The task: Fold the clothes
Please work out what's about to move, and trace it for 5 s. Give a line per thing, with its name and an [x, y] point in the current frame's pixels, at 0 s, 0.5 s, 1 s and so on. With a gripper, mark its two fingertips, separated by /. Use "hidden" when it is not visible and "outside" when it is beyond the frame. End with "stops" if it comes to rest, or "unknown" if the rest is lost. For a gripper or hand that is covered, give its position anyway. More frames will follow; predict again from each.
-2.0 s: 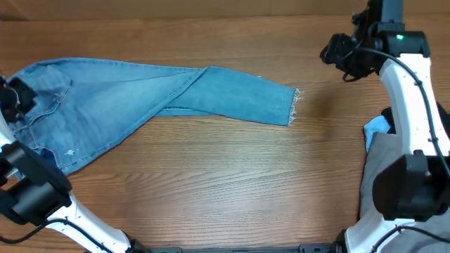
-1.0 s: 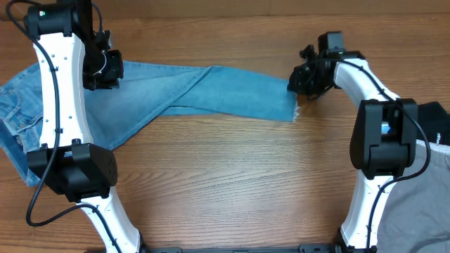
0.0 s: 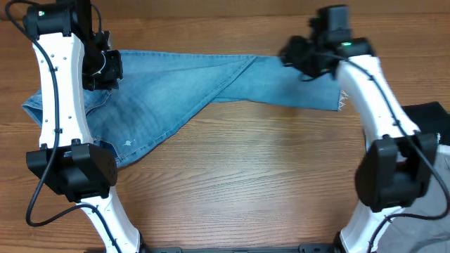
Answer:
blue jeans: [165, 97] [165, 97] [168, 95] [173, 96] [183, 100] [183, 100] [183, 100] [186, 97] stops
robot's left gripper: [112, 87]/[117, 86] [114, 86]/[120, 85] [117, 86]/[123, 84] [118, 85]/[125, 84] [118, 87]/[125, 85] [118, 87]/[125, 85] [120, 84]/[129, 82] [122, 83]/[132, 81] [121, 82]/[133, 79] [124, 84]/[136, 81] [125, 84]/[137, 82]
robot's right gripper: [274, 54]/[290, 62] [246, 49]/[258, 59] [240, 61]/[242, 63] [263, 60]/[263, 60] [300, 118]/[304, 118] [315, 129]/[324, 132] [305, 89]/[324, 106] [286, 43]/[286, 43] [330, 89]/[352, 108] [306, 65]/[320, 88] [298, 27]/[300, 30]

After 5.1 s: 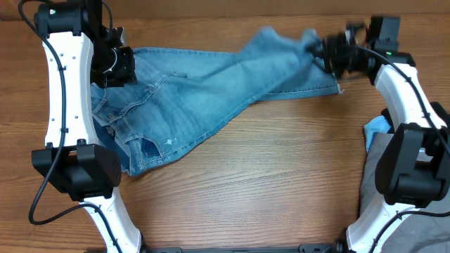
blue jeans: [187, 94] [185, 96] [180, 98] [161, 108] [161, 108] [164, 108] [172, 110] [176, 113] [171, 121] [168, 126] [169, 126]
robot's left gripper: [125, 84]/[137, 82] [142, 102]/[147, 101] [149, 148]/[149, 148] [75, 147]/[76, 147] [86, 143]/[87, 142] [86, 144]/[87, 143] [82, 142]/[84, 141] [87, 151]/[87, 151] [19, 183]/[19, 183] [43, 145]/[43, 145] [82, 103]/[85, 101]
robot's right gripper: [306, 53]/[309, 61] [328, 72]/[337, 85] [329, 83]/[340, 96] [303, 74]/[320, 85] [302, 66]/[316, 74] [344, 64]/[344, 64] [366, 123]/[390, 138] [358, 107]/[381, 124] [343, 100]/[365, 116] [334, 152]/[335, 153] [319, 73]/[324, 77]

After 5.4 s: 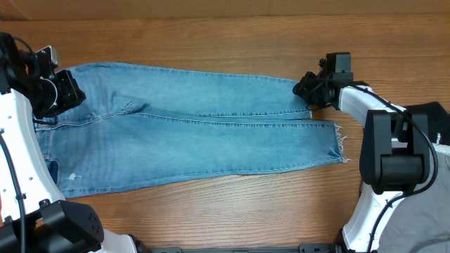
blue jeans: [169, 126] [175, 124] [175, 124] [182, 123] [189, 121] [196, 119] [196, 119] [194, 121] [192, 122] [187, 127] [185, 131]
robot's left gripper: [80, 98]/[84, 96] [86, 101]/[90, 99] [86, 101]/[91, 99] [87, 101]/[92, 99] [79, 105]/[88, 101] [54, 145]/[67, 136] [55, 142]/[68, 133] [56, 138]/[72, 129] [54, 143]/[54, 143] [19, 173]/[34, 157] [45, 175]/[61, 157]
robot's right gripper: [297, 90]/[299, 91] [343, 67]/[344, 67] [316, 74]/[329, 82] [316, 74]/[316, 74] [353, 53]/[371, 69] [329, 46]/[347, 62] [303, 134]/[309, 137] [301, 152]/[304, 154] stops

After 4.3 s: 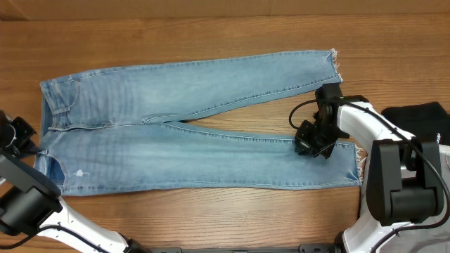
blue jeans: [187, 125] [186, 129] [184, 132] [182, 134] [181, 134] [180, 132] stops
robot's left gripper: [36, 152]/[36, 152] [13, 172]/[31, 153] [63, 168]/[63, 168] [23, 189]/[39, 173] [54, 115]/[54, 115] [88, 103]/[88, 103] [81, 81]/[83, 80] [22, 54]/[38, 47] outside/[6, 93] [36, 191]/[56, 166] [50, 209]/[58, 187]
robot's right gripper: [298, 152]/[301, 153] [298, 152]/[301, 153] [299, 152]/[301, 153] [298, 152]/[301, 154] [301, 143]/[314, 150] [304, 106]/[316, 114] [299, 109]/[313, 117] [310, 109]/[330, 121] [344, 130]/[366, 152] [340, 144]/[364, 166] [340, 143]/[364, 165]

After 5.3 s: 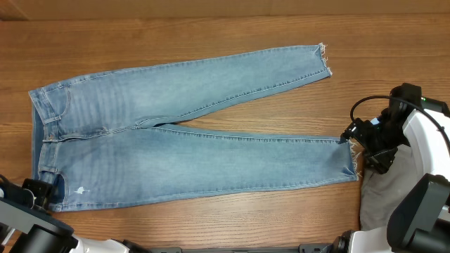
blue jeans: [179, 131] [179, 131] [180, 130] [181, 129] [186, 124] [178, 132] [173, 133] [173, 126] [168, 124] [162, 124] [160, 124]
robot's left gripper: [51, 214]/[58, 194] [59, 203]/[60, 202] [58, 199]/[59, 198] [59, 198]/[60, 196] [50, 196]/[50, 195] [10, 201]/[10, 200] [24, 165]/[24, 165] [36, 145]/[36, 145] [32, 145]/[33, 144] [12, 152]/[32, 131] [49, 149]/[64, 133]
robot's right gripper: [340, 143]/[364, 166] [341, 142]/[366, 166] [335, 173]/[347, 191] [337, 170]/[338, 172] [370, 149]/[371, 149] [392, 148]/[392, 148] [354, 92]/[354, 92] [340, 70]/[340, 70] [331, 57]/[336, 65] [324, 66]/[340, 81] [318, 76]/[322, 79]

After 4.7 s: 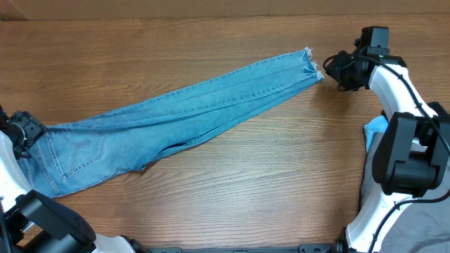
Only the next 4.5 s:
blue jeans: [160, 124] [160, 124] [160, 124] [161, 123] [162, 122] [174, 124] [197, 126] [220, 128] stops
robot's left gripper: [21, 150]/[40, 130] [57, 145]/[72, 130] [68, 138]/[86, 125] [68, 139]/[86, 126] [67, 142]/[86, 127] [67, 144]/[87, 129] [68, 143]/[87, 129] [106, 119]/[106, 119] [92, 130]/[94, 129] [99, 130]/[100, 129]
robot's right gripper: [327, 69]/[336, 76] [313, 74]/[318, 77] [303, 68]/[309, 74] [287, 40]/[294, 45] [309, 59]/[316, 69] [302, 72]/[312, 78] [358, 100]/[358, 100] [370, 102]/[379, 113] [290, 108]/[295, 110] [221, 145]/[226, 145]

